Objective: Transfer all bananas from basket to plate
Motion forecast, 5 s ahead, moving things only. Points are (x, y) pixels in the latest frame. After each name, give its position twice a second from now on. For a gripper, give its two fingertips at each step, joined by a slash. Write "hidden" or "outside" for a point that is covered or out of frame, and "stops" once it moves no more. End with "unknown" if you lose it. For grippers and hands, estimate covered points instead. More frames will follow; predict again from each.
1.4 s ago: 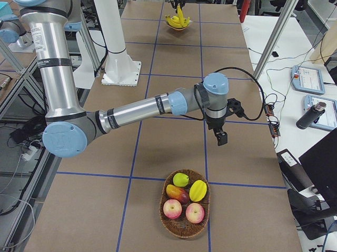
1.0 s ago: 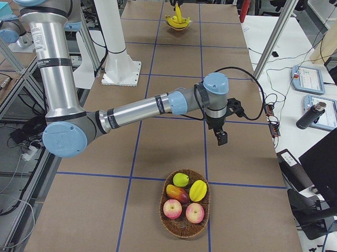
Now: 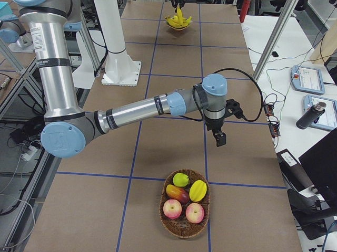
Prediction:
robot's left gripper: (180, 15)/(176, 15) (180, 15)/(176, 15) (182, 15)/(176, 15) (183, 14)/(176, 15) (186, 11)/(179, 13) (189, 2)/(185, 6) outside/(183, 1) outside/(182, 1) outside/(181, 2) stops
robot's right gripper: (210, 130)/(219, 145) (210, 131)/(219, 145) (210, 130)/(219, 145) (210, 130)/(219, 145) (209, 132)/(218, 147) (206, 142)/(213, 158) (201, 148)/(207, 165) (191, 157)/(196, 175) (187, 161)/(191, 179) stops

